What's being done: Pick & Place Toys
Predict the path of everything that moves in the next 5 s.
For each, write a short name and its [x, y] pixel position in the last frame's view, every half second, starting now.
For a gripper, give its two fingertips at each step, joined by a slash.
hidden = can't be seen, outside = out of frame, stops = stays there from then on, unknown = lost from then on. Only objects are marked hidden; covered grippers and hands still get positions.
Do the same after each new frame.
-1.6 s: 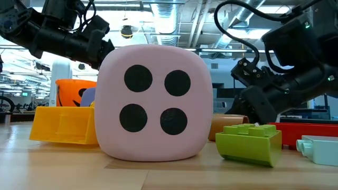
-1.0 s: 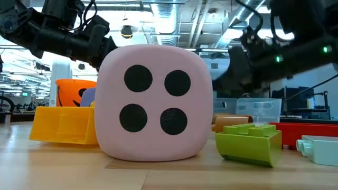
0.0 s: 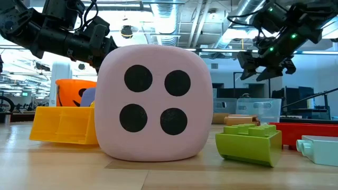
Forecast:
brown cylinder block: [241, 122] [243, 122] [246, 116] [251, 100] [255, 85] [265, 70] [271, 78] [258, 115] [249, 117] [245, 118] [245, 118]
robot's left gripper: [136, 67]/[138, 62] [136, 67]/[138, 61] [136, 67]/[138, 61] [137, 62]/[140, 56] [137, 61]/[140, 55] [137, 61]/[140, 55] [137, 58]/[140, 52] [138, 58]/[140, 52] [138, 62]/[139, 56] [135, 72]/[136, 66] [136, 61]/[134, 58]
robot's right gripper: [242, 78]/[256, 79] [230, 89]/[240, 94] [239, 85]/[238, 98] [239, 135]/[243, 132] [236, 104]/[239, 100] [253, 73]/[260, 69] [260, 80]/[268, 77] [253, 93]/[270, 89] [239, 80]/[253, 83] [220, 79]/[236, 87] [201, 86]/[217, 90]

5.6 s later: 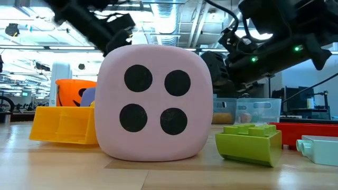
dark green block: hidden hidden hidden hidden hidden hidden hidden hidden hidden [203, 47] [212, 26]
purple foam die: [100, 108] [100, 108] [95, 108] [91, 108] [87, 108] stops
robot's left gripper: [140, 71]/[144, 71] [156, 95]/[157, 91] [140, 111]/[138, 112] [142, 109]/[139, 111] [138, 123]/[134, 126] [142, 113]/[140, 114] [165, 53]/[167, 53] [162, 58]/[165, 58] [171, 53]/[174, 53] [198, 52]/[202, 49] [213, 29]/[214, 21]
robot's right gripper: [192, 89]/[209, 92] [190, 93]/[206, 94] [191, 94]/[207, 96] [190, 95]/[206, 98] [190, 97]/[206, 100] [191, 99]/[207, 102] [192, 98]/[207, 101] [203, 61]/[217, 68] [219, 32]/[232, 41] [231, 14]/[244, 24] [224, 34]/[234, 30]

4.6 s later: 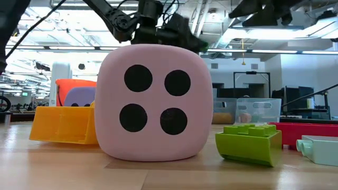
dark green block: [203, 47] [214, 23] [215, 23] [216, 23] [217, 23] [218, 24] [222, 32] [232, 53] [245, 77] [254, 93] [263, 109]
robot's left gripper: [205, 48]/[207, 45] [215, 28]/[215, 20] [215, 29]/[216, 20] [216, 29]/[217, 19] [216, 29]/[217, 20] [216, 31]/[217, 20] [202, 44]/[204, 28] [185, 32]/[186, 16] [169, 51]/[171, 37] [162, 66]/[164, 54] [160, 70]/[159, 64]
robot's right gripper: [231, 16]/[243, 24] [222, 36]/[234, 28] [214, 34]/[227, 22] [212, 33]/[224, 21] [211, 30]/[219, 23] [214, 29]/[218, 25] [224, 34]/[230, 30] [218, 38]/[223, 38] [243, 79]/[250, 79] [233, 76]/[246, 77] [227, 53]/[236, 62]

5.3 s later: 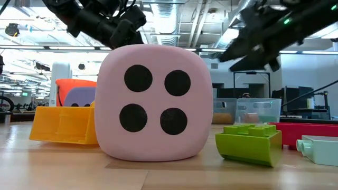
small yellow block: hidden hidden hidden hidden hidden hidden [222, 63] [243, 72] [257, 106] [259, 114] [258, 115]
robot's left gripper: [161, 66]/[162, 63] [153, 73]/[156, 74] [146, 82]/[150, 82] [142, 86]/[146, 86] [142, 87]/[145, 86] [142, 87]/[145, 86] [142, 87]/[145, 86] [142, 87]/[146, 86] [143, 86]/[147, 85] [144, 86]/[147, 84] [147, 84]/[146, 85]
robot's right gripper: [219, 61]/[229, 70] [190, 105]/[204, 111] [167, 106]/[180, 110] [170, 118]/[185, 119] [174, 123]/[188, 124] [178, 124]/[182, 124] [204, 69]/[208, 70] [243, 73]/[248, 71] [239, 94]/[255, 86] [218, 85]/[235, 81] [198, 75]/[217, 77]

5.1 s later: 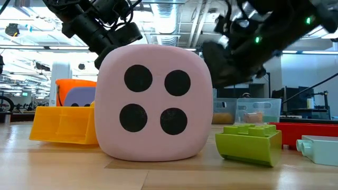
robot's left gripper: [148, 83]/[146, 85] [144, 91]/[142, 93] [149, 105]/[146, 108] [149, 108]/[146, 111] [149, 108]/[149, 109] [152, 106]/[153, 106] [146, 113]/[150, 114] [145, 115]/[149, 115] [137, 120]/[143, 120] [146, 116]/[151, 116] [149, 114]/[151, 114]
robot's right gripper: [195, 87]/[215, 87] [172, 96]/[193, 96] [169, 96]/[189, 96] [168, 97]/[189, 98] [167, 99]/[188, 101] [169, 100]/[189, 102] stops

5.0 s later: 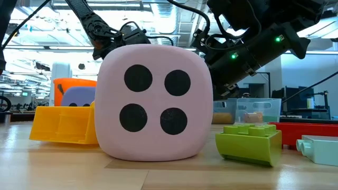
robot's left gripper: [148, 115]/[150, 115] [156, 110]/[156, 110] [159, 108]/[159, 109] [162, 109]/[161, 109] [159, 108]/[158, 111] [149, 112]/[149, 117] [149, 113]/[149, 117] [146, 117]/[145, 121] [145, 117]/[145, 120] [145, 119]/[145, 119] [151, 116]/[151, 116]

